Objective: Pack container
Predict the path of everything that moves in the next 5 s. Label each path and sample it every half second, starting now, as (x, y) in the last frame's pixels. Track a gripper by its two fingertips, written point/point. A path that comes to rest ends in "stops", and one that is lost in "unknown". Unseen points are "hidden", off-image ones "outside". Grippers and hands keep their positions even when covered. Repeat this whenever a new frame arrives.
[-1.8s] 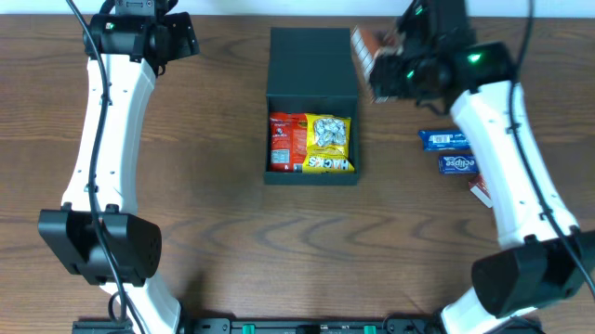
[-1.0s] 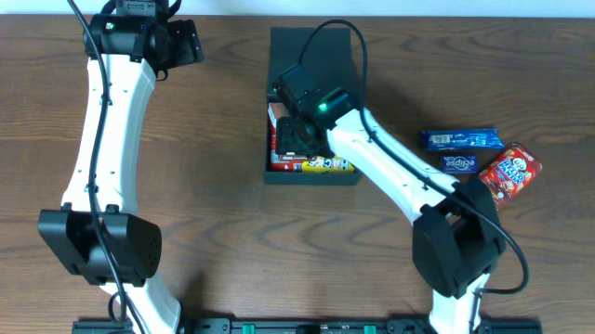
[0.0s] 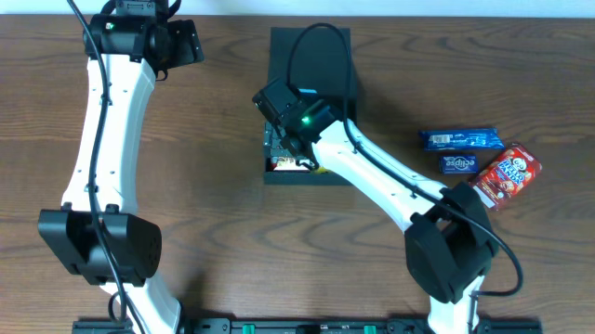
robot's right gripper: (275, 142)/(315, 145) (295, 133)/(295, 133) (288, 150)/(288, 150) (321, 127)/(321, 127) (304, 145)/(304, 145) (323, 130)/(323, 130) (499, 111)/(499, 111) (551, 160)/(564, 169) (495, 179)/(530, 214) (492, 162)/(528, 192) (485, 164)/(520, 192)

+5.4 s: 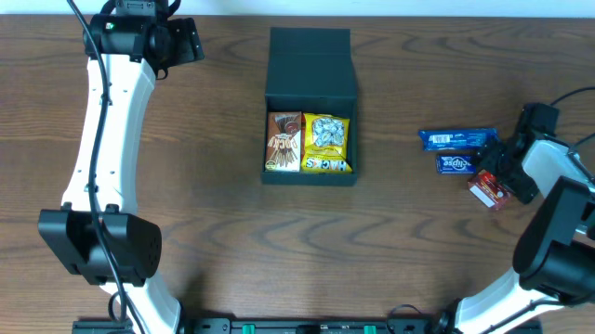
red Hello Panda box: (505, 176) (500, 173) (497, 130) (446, 97) (345, 100) (328, 122) (319, 135) stops
robot's right gripper: (483, 164)/(518, 190) (486, 165)/(510, 184) (503, 135)/(524, 150) (402, 79)/(430, 86) (319, 113)/(345, 111) (308, 133)/(333, 132) (299, 133)/(335, 132) (303, 120)/(332, 120) (313, 94)/(341, 93) (306, 130)/(306, 130) (305, 155)/(305, 155)

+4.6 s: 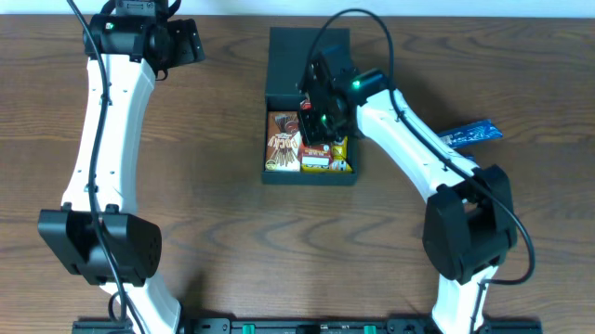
red Hello Panda box: (316, 134) (320, 138) (323, 137) (325, 138) (326, 139) (327, 139) (328, 139) (331, 140) stops
robot's right gripper: (305, 140)/(305, 140) (305, 152)/(305, 152) (321, 134)/(321, 134) (327, 141)/(327, 141) (324, 116)/(324, 116) (312, 107)/(312, 107) (304, 115)/(304, 115) (312, 117)/(312, 117) (314, 104)/(314, 104) (476, 108)/(477, 108) (476, 109)/(504, 127)

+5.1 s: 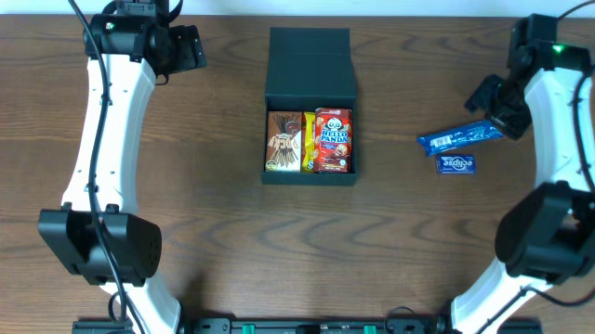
long blue snack packet: (459, 137) (459, 137) (459, 137) (459, 137) (459, 136) (459, 133) (455, 115) (421, 64) (333, 92) (314, 118) (312, 129)
robot's right gripper: (475, 112)/(501, 130) (464, 117)/(481, 137) (452, 115)/(463, 138) (444, 124)/(455, 146) (445, 131)/(454, 149) (445, 133)/(454, 146) (447, 109)/(458, 122) (393, 68)/(409, 76) (316, 106)/(333, 106) (303, 131)/(321, 131) (305, 145)/(323, 145)

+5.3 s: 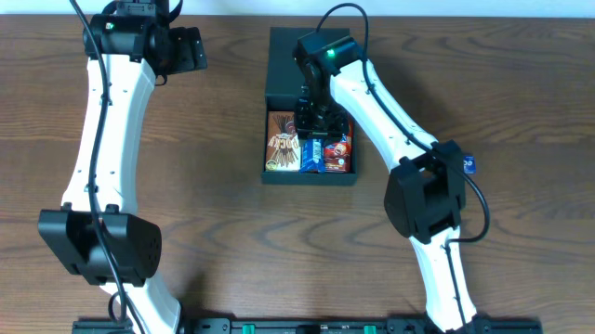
robot's right gripper: (303, 144)/(320, 145) (292, 143)/(324, 145) (306, 140)/(336, 141) (308, 119)/(308, 119) (301, 156)/(301, 156) (305, 163)/(305, 163) (310, 136)/(310, 136) (431, 115)/(475, 122) (462, 156)/(513, 168) (441, 164)/(486, 169) (436, 161)/(479, 161)

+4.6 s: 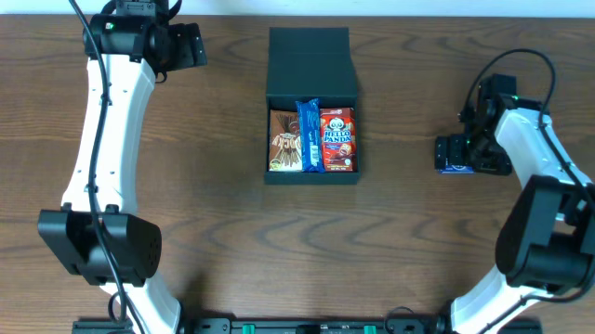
robot's left gripper: (141, 59)/(191, 50) (141, 59)/(191, 50) (141, 59)/(191, 50) (141, 59)/(191, 50) (141, 59)/(191, 50) (141, 59)/(191, 50) (141, 59)/(191, 50) (101, 79)/(151, 65) (87, 85)/(136, 69) (82, 88)/(130, 70) (82, 89)/(131, 71)
robot's right gripper: (439, 166)/(483, 170) (436, 159)/(479, 158) (438, 165)/(480, 166) (438, 165)/(480, 166) (438, 167)/(473, 168) (440, 168)/(471, 170) (432, 151)/(462, 154) (369, 83)/(401, 81) (270, 103)/(303, 100) (268, 116)/(300, 115) (264, 113)/(301, 113)

